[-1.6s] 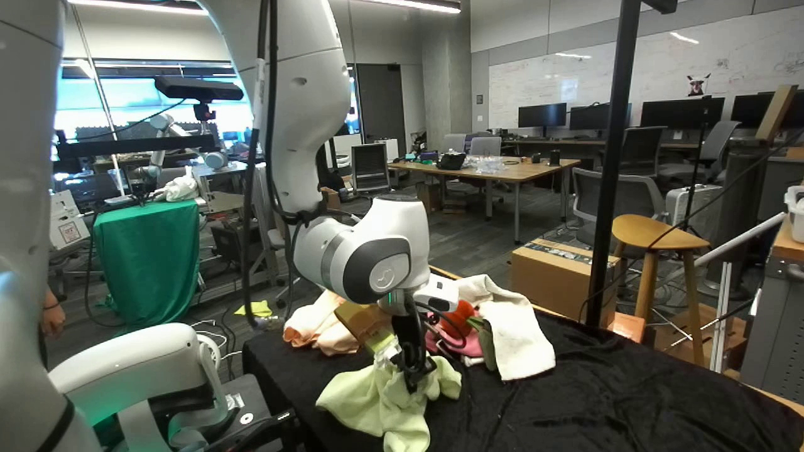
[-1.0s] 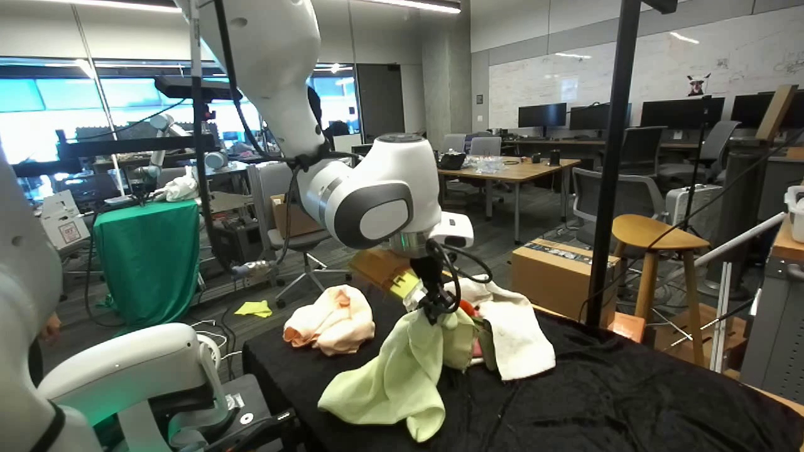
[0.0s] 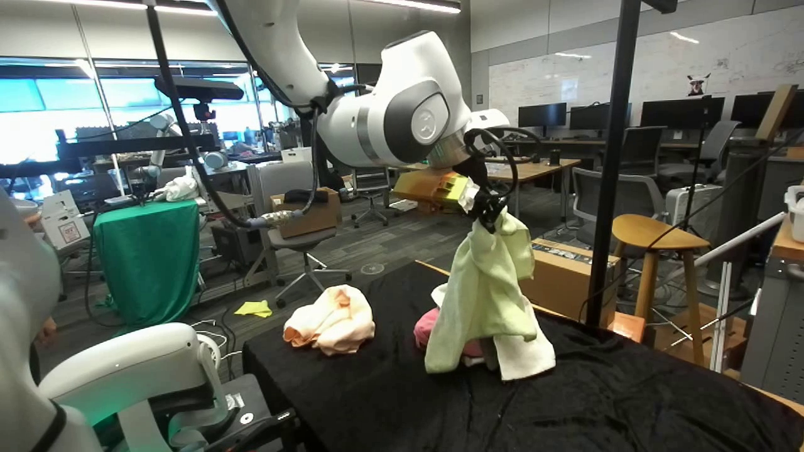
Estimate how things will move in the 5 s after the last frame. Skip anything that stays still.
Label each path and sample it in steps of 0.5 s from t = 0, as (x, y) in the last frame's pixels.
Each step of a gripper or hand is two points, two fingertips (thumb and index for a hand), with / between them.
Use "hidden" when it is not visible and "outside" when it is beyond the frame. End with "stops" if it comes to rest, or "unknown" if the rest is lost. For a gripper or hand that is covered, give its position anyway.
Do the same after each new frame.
light green cloth: (484, 291) (476, 301) (470, 311) stops
human hand: (54, 335)/(48, 343) (53, 334)/(47, 342) (54, 333)/(47, 341) (55, 334)/(49, 341) (54, 328)/(48, 336) (58, 272)/(61, 280) (62, 222)/(73, 229) (62, 223)/(73, 231) outside outside outside
gripper: (490, 233)/(487, 232) (475, 241)/(472, 241) (477, 248)/(455, 246) (471, 256)/(436, 252) (428, 267)/(393, 264) (385, 282)/(353, 279) (357, 294)/(328, 288) (350, 293)/(324, 281) (353, 305)/(326, 292) (357, 313)/(326, 303) (370, 308)/(338, 301)

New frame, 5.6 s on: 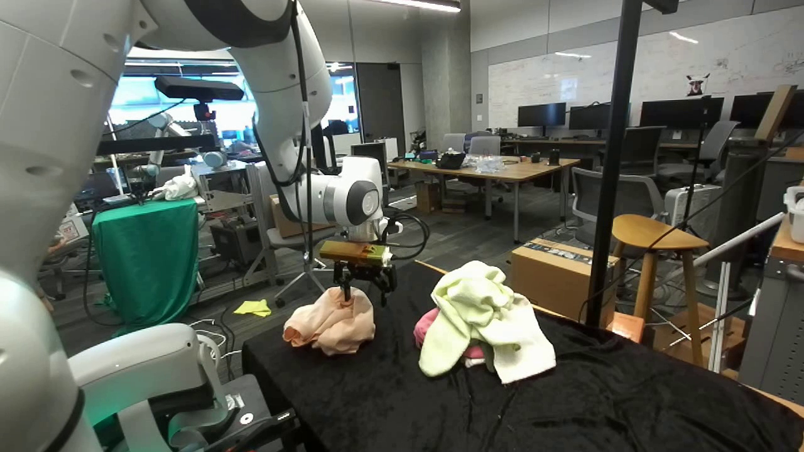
peach cloth: (330, 321) (330, 321) (330, 321) (330, 321) (333, 321) (358, 311) (383, 301) (418, 279) (446, 266) (455, 274) (469, 288)
human hand: outside (59, 249)/(67, 252) (58, 252)/(65, 256) outside (55, 313)/(50, 319) (55, 319)/(50, 326) (55, 326)/(49, 334) (55, 330)/(48, 337) stops
gripper: (383, 304)/(350, 299) (389, 311)/(355, 306) (389, 319)/(355, 314) (384, 321)/(352, 316) (379, 324)/(365, 321) (383, 309)/(381, 308) (404, 270)/(402, 269) (439, 228)/(436, 228) (472, 218)/(469, 218) (492, 234)/(490, 233) (503, 244)/(483, 242)

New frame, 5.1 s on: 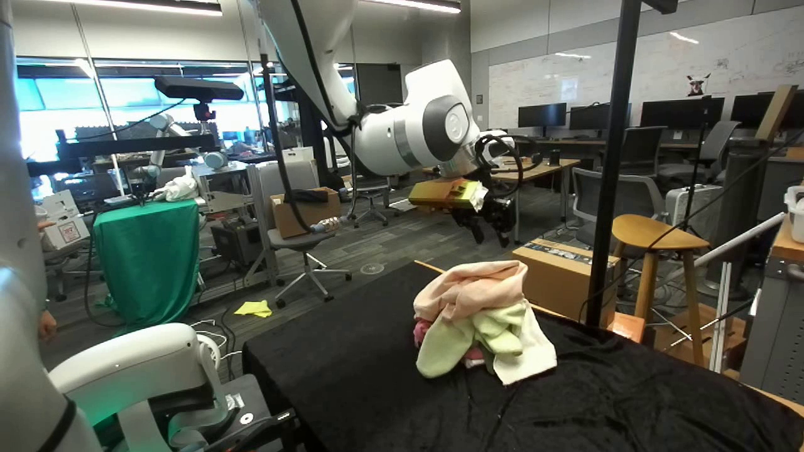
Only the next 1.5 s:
gripper: (505, 244)/(482, 241) (519, 242)/(480, 240) (485, 205)/(444, 209) (447, 179)/(404, 185)

